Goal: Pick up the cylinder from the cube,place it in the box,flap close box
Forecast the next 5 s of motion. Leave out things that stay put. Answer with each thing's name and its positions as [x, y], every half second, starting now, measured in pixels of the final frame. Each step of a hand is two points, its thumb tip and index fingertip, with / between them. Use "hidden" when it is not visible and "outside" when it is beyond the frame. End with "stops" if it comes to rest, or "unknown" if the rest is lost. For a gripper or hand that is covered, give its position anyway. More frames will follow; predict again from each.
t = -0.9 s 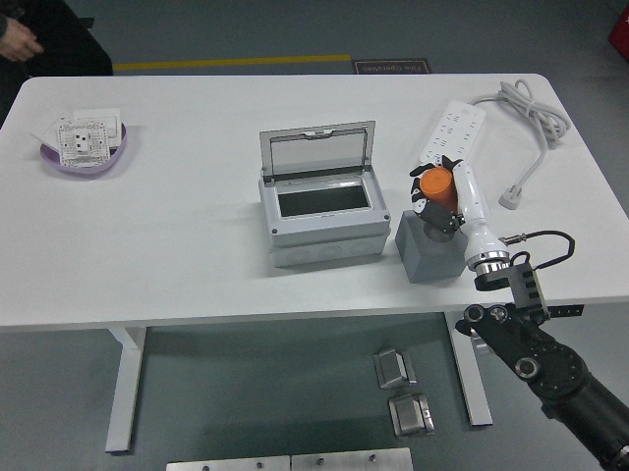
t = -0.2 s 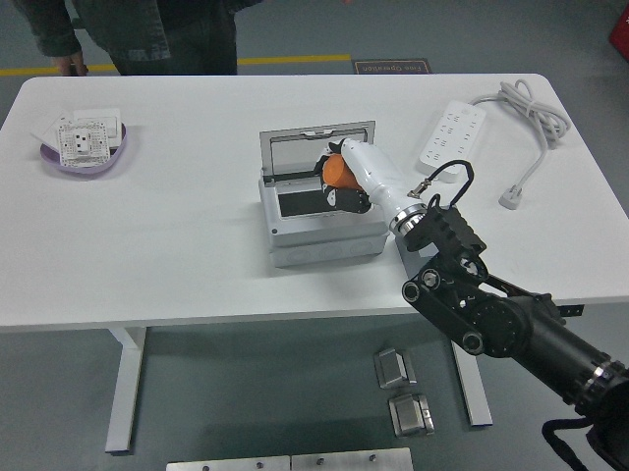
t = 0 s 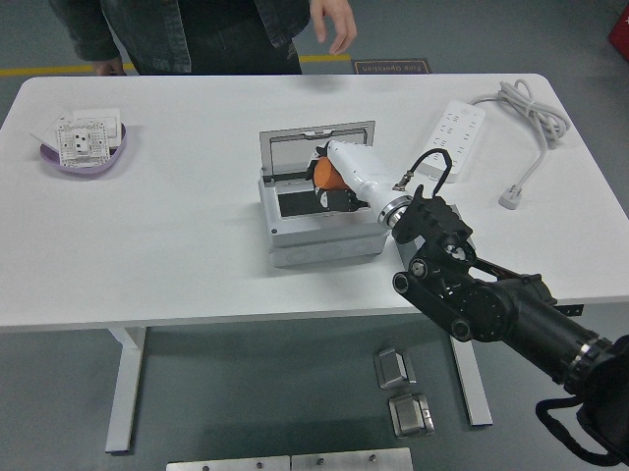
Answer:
orange cylinder: [335, 177] [327, 185] [324, 187] [317, 198] stops
transparent box flap: [317, 150] [317, 150] [317, 150] [317, 150] [317, 150] [317, 150] [317, 154] [321, 178] [323, 192] stops
white and black robot hand: [319, 194]/[307, 175] [313, 204]/[301, 185] [311, 207]/[296, 186] [301, 213]/[289, 160] [300, 190]/[292, 119] [293, 166]/[291, 97] [295, 177]/[295, 116] [298, 213]/[292, 154] [313, 228]/[306, 167] [365, 192]/[376, 136] [450, 148]/[471, 110]
human hand on the right: [321, 41]/[332, 53] [293, 143]/[304, 161] [297, 135]/[303, 162] [297, 128]/[303, 163] [297, 124]/[304, 163] [297, 124]/[304, 163] [297, 124]/[304, 162] [296, 125]/[303, 159] [248, 104]/[257, 124] outside outside
human hand on the left: [123, 76]/[111, 81] [176, 36]/[169, 44] outside [192, 41]/[194, 52] [190, 40]/[192, 51] [189, 39]/[192, 49] [189, 38]/[192, 48] [186, 24]/[189, 35] outside outside outside

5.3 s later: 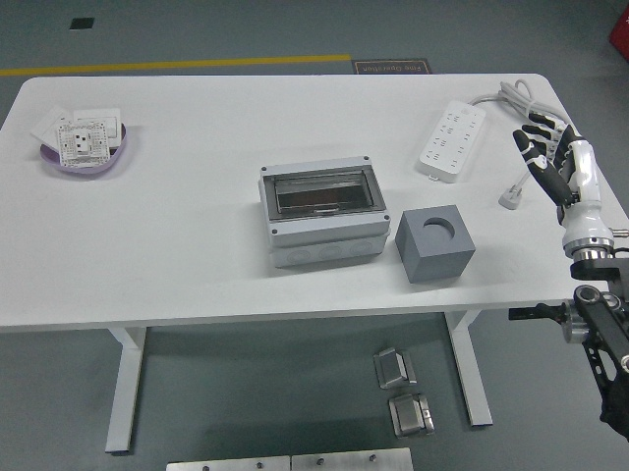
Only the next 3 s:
white and black robot hand: [515, 132]/[530, 116] [544, 124]/[547, 116] [559, 123]/[549, 116] [569, 121]/[553, 116] [579, 120]/[562, 116] [583, 119]/[568, 115] [583, 122]/[570, 118]

